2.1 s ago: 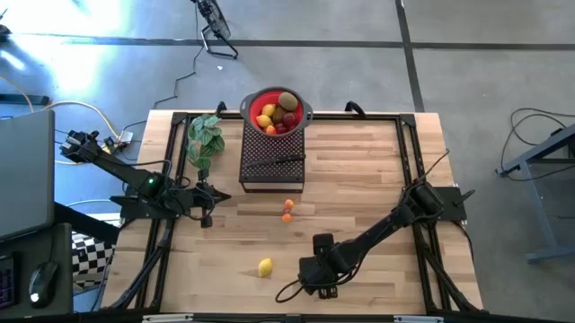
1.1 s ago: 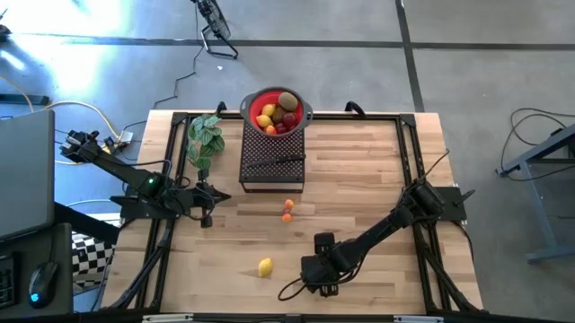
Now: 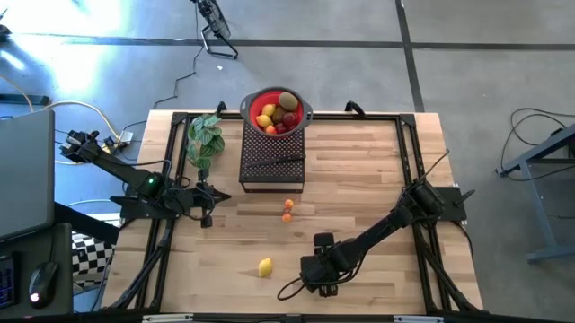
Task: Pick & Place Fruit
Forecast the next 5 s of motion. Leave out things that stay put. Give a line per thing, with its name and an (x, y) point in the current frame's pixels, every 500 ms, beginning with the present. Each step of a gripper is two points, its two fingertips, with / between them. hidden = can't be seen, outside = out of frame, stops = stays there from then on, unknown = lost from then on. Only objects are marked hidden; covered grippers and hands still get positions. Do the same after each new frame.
small peach: hidden hidden hidden hidden hidden hidden hidden hidden (289, 151) (286, 127) (282, 109)
robot's left gripper: (231, 197)/(231, 197) (231, 197)/(231, 197) (231, 197)/(231, 197) (231, 197)/(231, 197) (231, 197)/(231, 197) (231, 197)/(231, 197) (230, 197)/(230, 197) (230, 197)/(231, 197) (233, 194)/(233, 194) (234, 188)/(234, 189) (231, 180)/(231, 180)
robot's right gripper: (319, 271)/(318, 261) (319, 271)/(319, 262) (320, 272)/(319, 263) (320, 272)/(319, 263) (320, 272)/(319, 263) (315, 262)/(315, 254) (309, 247)/(308, 238) (298, 201)/(298, 192) (289, 156)/(291, 147) (285, 126)/(287, 117) (279, 110)/(282, 102)

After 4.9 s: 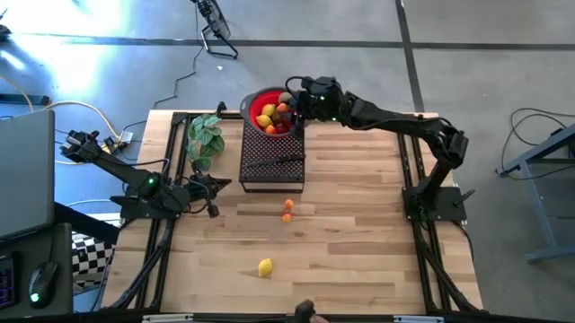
small peach: (283, 109) (277, 109) (271, 110) stops
robot's left gripper: (232, 181)/(232, 181) (231, 178)/(231, 178) (231, 178)/(231, 178) (231, 178)/(231, 178) (232, 180)/(232, 180) (233, 188)/(233, 188) (234, 190)/(234, 190) (234, 197)/(234, 197) (234, 197)/(234, 197) (243, 204)/(243, 204) (253, 215)/(253, 215)
robot's right gripper: (280, 111)/(282, 103) (279, 107)/(282, 98) (280, 109)/(287, 94) (292, 113)/(297, 104) (284, 142)/(285, 140) (279, 178)/(279, 178) (283, 205)/(283, 205) (293, 231)/(294, 231) (299, 238)/(299, 238) (311, 217)/(311, 217) (332, 201)/(332, 201)

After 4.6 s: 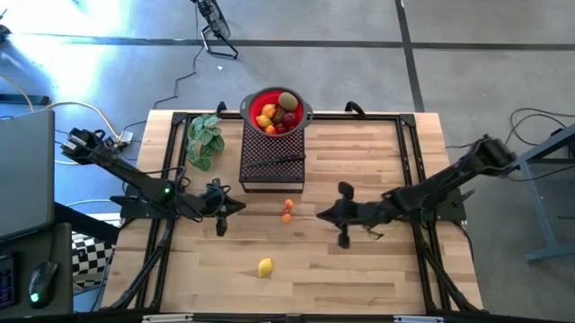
robot's left gripper: (246, 206)/(246, 206) (255, 219)/(255, 219) (263, 232)/(263, 232) (274, 247)/(274, 247) (271, 259)/(271, 259) (275, 258)/(275, 259) (267, 251)/(275, 264) (266, 248)/(276, 262) (260, 247)/(272, 260) (261, 259)/(273, 271) (261, 262)/(273, 274)
robot's right gripper: (316, 216)/(316, 216) (335, 202)/(335, 202) (340, 199)/(340, 198) stops

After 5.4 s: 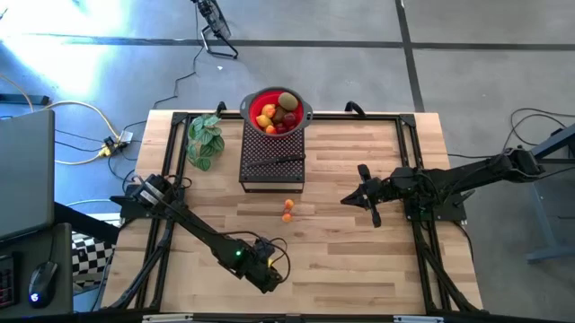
yellow lemon: (265, 267) (265, 267) (265, 267) (265, 267) (265, 267) (265, 267) (266, 267) (266, 265) (267, 265) (267, 265) (277, 255)
robot's left gripper: (261, 263)/(273, 274) (261, 263)/(273, 274) (261, 262)/(273, 273) (262, 262)/(273, 273) (262, 262)/(273, 273) (262, 262)/(273, 273) (262, 262)/(273, 272) (263, 261)/(272, 270) (263, 261)/(272, 269) (263, 261)/(272, 269) (272, 261)/(281, 269)

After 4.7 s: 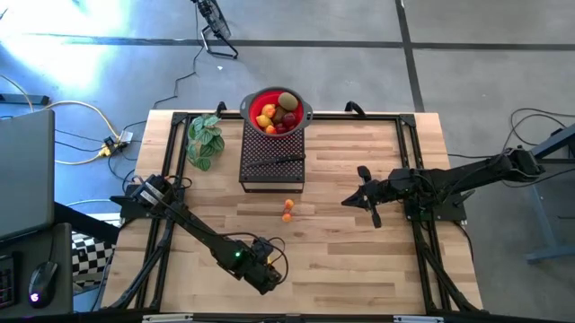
small peach: (269, 110) (269, 110) (269, 110) (269, 110) hidden (269, 110) (278, 111) (291, 112) (296, 112) stops
yellow lemon: (267, 265) (284, 248) (293, 240) hidden hidden hidden hidden hidden hidden (276, 113) (276, 113)
robot's left gripper: (264, 262)/(272, 269) (280, 256)/(289, 265) (292, 216)/(298, 227) (292, 157)/(299, 168) (274, 108)/(284, 115) (262, 94)/(273, 99) (263, 97)/(277, 102) (265, 96)/(278, 102) (288, 133)/(290, 135) (296, 178)/(297, 179) (312, 218)/(312, 218)

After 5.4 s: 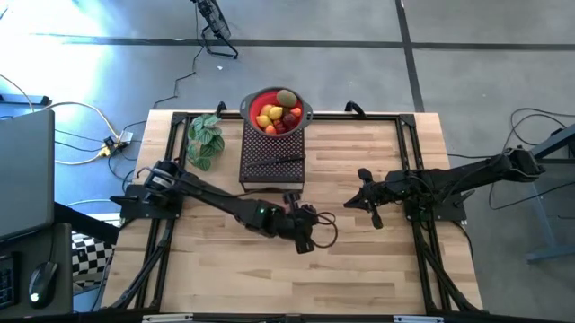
robot's left gripper: (315, 218)/(315, 218) (314, 222)/(314, 222) (305, 228)/(305, 228) (298, 232)/(298, 232) (298, 234)/(298, 234) (298, 232)/(298, 233) (292, 229)/(303, 234) (292, 229)/(306, 236) (292, 229)/(306, 236) (292, 229)/(306, 235) (284, 219)/(299, 225)

